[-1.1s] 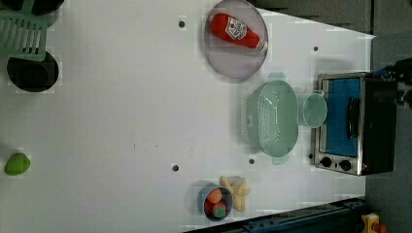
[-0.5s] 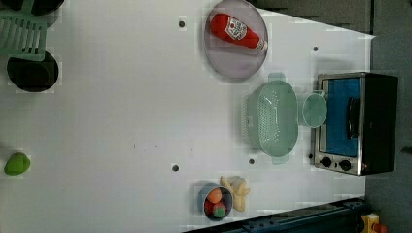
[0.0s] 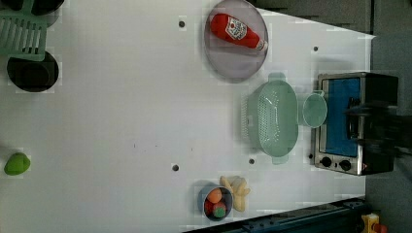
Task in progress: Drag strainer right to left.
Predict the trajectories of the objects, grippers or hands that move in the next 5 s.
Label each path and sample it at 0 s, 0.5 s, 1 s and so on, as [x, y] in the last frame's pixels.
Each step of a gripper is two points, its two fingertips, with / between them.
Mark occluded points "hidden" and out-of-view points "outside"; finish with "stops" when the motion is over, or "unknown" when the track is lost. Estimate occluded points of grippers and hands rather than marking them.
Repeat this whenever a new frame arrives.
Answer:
green oval strainer: [270, 118] [270, 118] [270, 118] [267, 119] [260, 121] [250, 123] [227, 130] [207, 131] [191, 125] [174, 124] [161, 123]
black robot gripper: [344, 113]/[353, 141] [281, 118]/[289, 145] [262, 114]/[267, 140] [255, 113]/[258, 140] [249, 113]/[250, 141] [239, 114]/[238, 144] [212, 121]/[212, 150] [189, 121]/[189, 152] [170, 110]/[168, 143] [149, 111]/[149, 145] [136, 115]/[139, 150]

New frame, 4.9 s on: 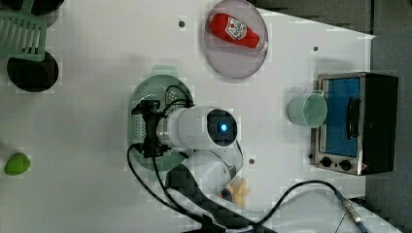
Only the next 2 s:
black robot gripper: [133, 111]/[134, 147] [147, 126]/[154, 160] outside outside outside

